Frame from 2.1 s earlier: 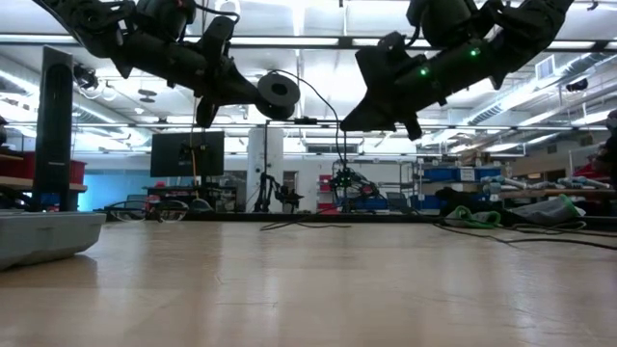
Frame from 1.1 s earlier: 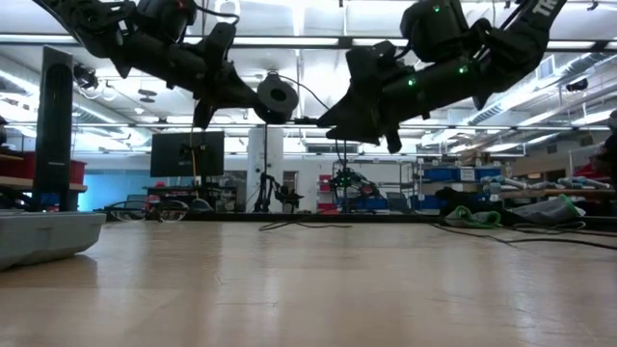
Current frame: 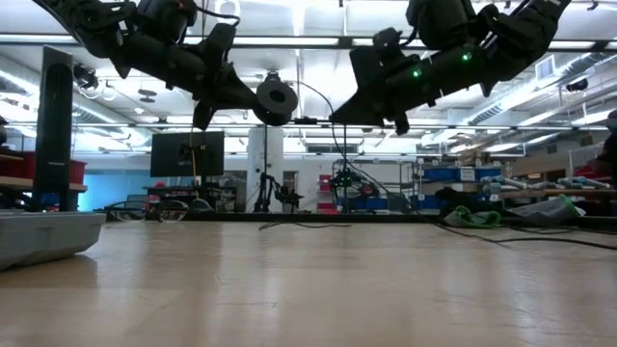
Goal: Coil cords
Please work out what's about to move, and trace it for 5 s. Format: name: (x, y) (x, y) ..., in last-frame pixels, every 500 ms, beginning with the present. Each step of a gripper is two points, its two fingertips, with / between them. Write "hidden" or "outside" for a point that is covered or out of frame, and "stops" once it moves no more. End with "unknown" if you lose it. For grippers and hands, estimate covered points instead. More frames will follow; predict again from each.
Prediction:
black spool: (275, 102) (275, 106) (274, 122) (273, 126) (279, 113) (269, 137) (263, 152) (267, 147) (270, 141) (274, 132) (273, 136)
thin black cord: (401, 210) (396, 214) (391, 216) (398, 219) (413, 223) (393, 221) (389, 221) (411, 225) (416, 227) (405, 222) (395, 221)
robot's left gripper: (264, 103)/(264, 103) (263, 104)/(263, 104) (264, 123)/(264, 123) (262, 127)/(262, 127) (271, 105)/(271, 105) (259, 134)/(259, 134) (253, 149)/(253, 149) (258, 143)/(258, 143) (259, 138)/(259, 138) (266, 127)/(266, 127) (264, 130)/(264, 130)
robot's right gripper: (330, 120)/(330, 120) (329, 122)/(329, 122) (277, 111)/(277, 111) (310, 132)/(310, 132) (286, 147)/(286, 147) (247, 122)/(247, 122) (273, 123)/(273, 123) (301, 156)/(303, 157) (309, 191)/(311, 192) (317, 170)/(319, 171) (321, 172)/(321, 172)

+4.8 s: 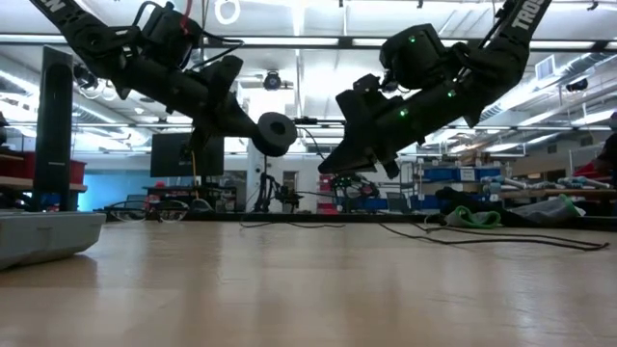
black spool: (274, 134) (273, 138) (270, 144) (265, 152) (264, 154) (259, 163) (257, 166) (255, 168) (255, 169) (255, 169) (264, 152)
thin black cord: (404, 222) (381, 221) (364, 219) (356, 216) (351, 215) (354, 217) (357, 218) (353, 213) (346, 209) (344, 209) (347, 215)
robot's left gripper: (263, 133)/(263, 133) (268, 121)/(268, 121) (257, 146)/(257, 146) (252, 154)/(252, 154) (253, 151)/(253, 151) (249, 157)/(249, 157) (247, 161)/(247, 161) (245, 164)/(245, 164) (244, 165)/(244, 165) (245, 165)/(245, 165) (250, 158)/(250, 158)
robot's right gripper: (320, 170)/(320, 171) (299, 183)/(299, 183) (247, 143)/(247, 143) (256, 140)/(256, 140) (241, 121)/(241, 121) (276, 133)/(276, 133) (310, 175)/(315, 177) (321, 169)/(327, 171) (336, 163)/(343, 162) (338, 163)/(339, 163) (337, 166)/(337, 166)

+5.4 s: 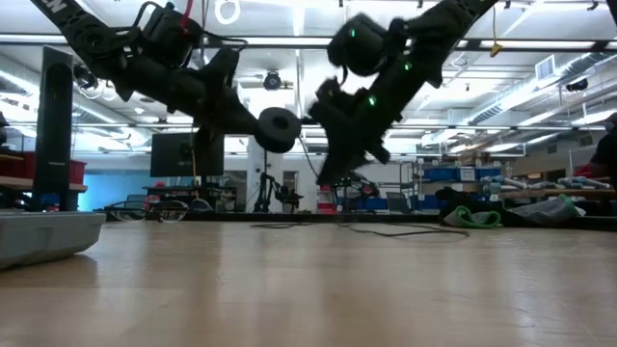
black spool: (277, 130) (269, 144) (261, 159) (255, 169) (242, 184) (243, 183) (247, 177) (250, 174) (257, 165) (255, 168) (246, 179)
thin black cord: (352, 222) (316, 217) (286, 215) (294, 213) (299, 227) (298, 227) (298, 227) (298, 227) (298, 226) (294, 219) (286, 209)
robot's left gripper: (266, 129)/(266, 129) (266, 130)/(266, 130) (251, 155)/(251, 155) (245, 165)/(245, 165) (231, 179)/(231, 179) (231, 178)/(231, 178) (237, 172)/(237, 172) (240, 169)/(240, 169) (250, 157)/(250, 157) (246, 162)/(246, 162) (238, 172)/(238, 172)
robot's right gripper: (319, 183)/(319, 183) (266, 177)/(266, 177) (246, 140)/(246, 140) (279, 149)/(279, 149) (303, 184)/(305, 185) (259, 187)/(261, 188) (253, 224)/(259, 222) (258, 225)/(265, 223) (262, 228)/(262, 228) (238, 204)/(238, 204) (240, 159)/(240, 159)

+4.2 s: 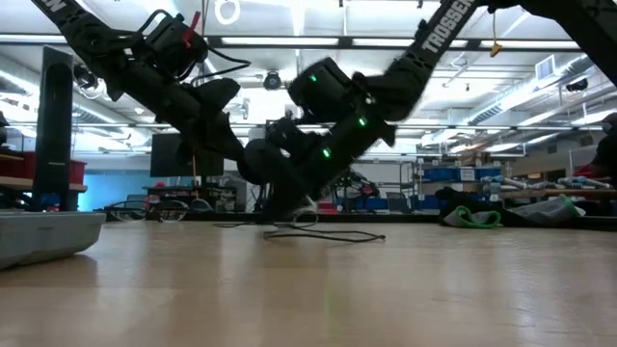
black spool: (260, 161) (252, 172) (243, 183) (257, 167) (263, 157) (270, 135) (275, 116) (271, 138) (274, 182) (277, 204) (277, 204)
thin black cord: (298, 226) (291, 215) (283, 205) (293, 221) (304, 227) (302, 219) (303, 211) (304, 218) (308, 223) (313, 232) (313, 233)
robot's left gripper: (249, 158)/(249, 158) (244, 165)/(244, 165) (232, 177)/(232, 177) (246, 164)/(246, 164) (253, 154)/(253, 154) (262, 126)/(262, 126) (267, 107)/(267, 107) (261, 133)/(261, 133) (261, 188)/(261, 188) (267, 202)/(267, 202) (266, 202)/(266, 202)
robot's right gripper: (257, 220)/(257, 220) (227, 181)/(227, 181) (245, 143)/(245, 143) (287, 186)/(288, 186) (284, 210)/(289, 211) (286, 183)/(291, 186) (319, 177)/(323, 179) (346, 204)/(349, 208) (335, 191)/(337, 193) (327, 179)/(327, 180) (301, 193)/(301, 193)

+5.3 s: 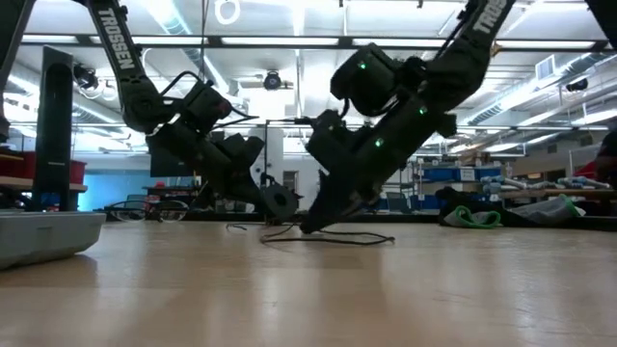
black spool: (277, 204) (277, 204) (277, 204) (277, 204) (277, 204) (277, 204) (281, 201) (286, 195) (289, 189) (295, 187) (310, 180)
thin black cord: (313, 233) (342, 233) (362, 232) (363, 233) (382, 234) (438, 237) (449, 238) stops
robot's left gripper: (266, 202)/(266, 202) (265, 204)/(265, 204) (265, 203)/(265, 203) (266, 202)/(266, 202) (266, 202)/(266, 202) (265, 203)/(265, 203) (271, 199)/(271, 199) (276, 194)/(276, 194) (278, 190)/(278, 190) (284, 184)/(284, 184) (299, 176)/(299, 176)
robot's right gripper: (305, 231)/(305, 231) (438, 234)/(438, 234) (521, 174)/(521, 174) (309, 179)/(309, 179) (386, 236)/(386, 236) outside (468, 120)/(468, 120) (328, 181)/(330, 181) (340, 181)/(341, 183) (357, 173)/(357, 174) (364, 191)/(368, 194)

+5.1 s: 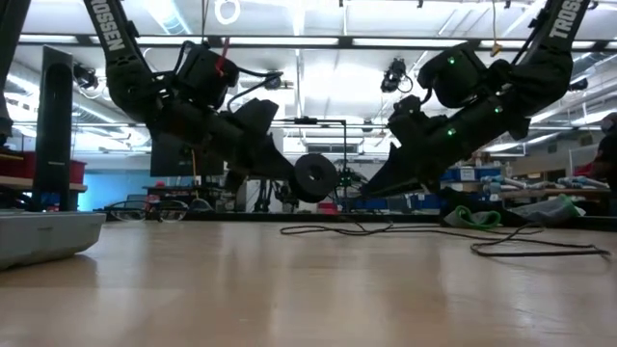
black spool: (313, 178) (313, 169) (311, 160) (310, 167) (309, 172) (308, 174) (301, 188) (297, 192) (296, 191) (289, 152) (286, 140)
thin black cord: (450, 237) (450, 237) (446, 236) (421, 231) (397, 226) (396, 223) (403, 227) (403, 231) (402, 232) (398, 229) (397, 228)
robot's left gripper: (301, 175)/(301, 175) (301, 165)/(301, 165) (299, 158)/(299, 158) (309, 147)/(309, 147) (296, 172)/(296, 172) (293, 179)/(293, 179) (286, 191)/(286, 191) (279, 193)/(279, 193) (283, 189)/(283, 189) (279, 141)/(279, 141) (274, 142)/(274, 142)
robot's right gripper: (364, 192)/(369, 196) (377, 208)/(383, 214) (368, 202)/(368, 202) (313, 206)/(313, 206) (286, 161)/(286, 161) (303, 144)/(303, 144) (331, 177)/(334, 178) (331, 183)/(337, 186) (318, 169)/(323, 173) (335, 176)/(339, 177) (309, 170)/(315, 177)

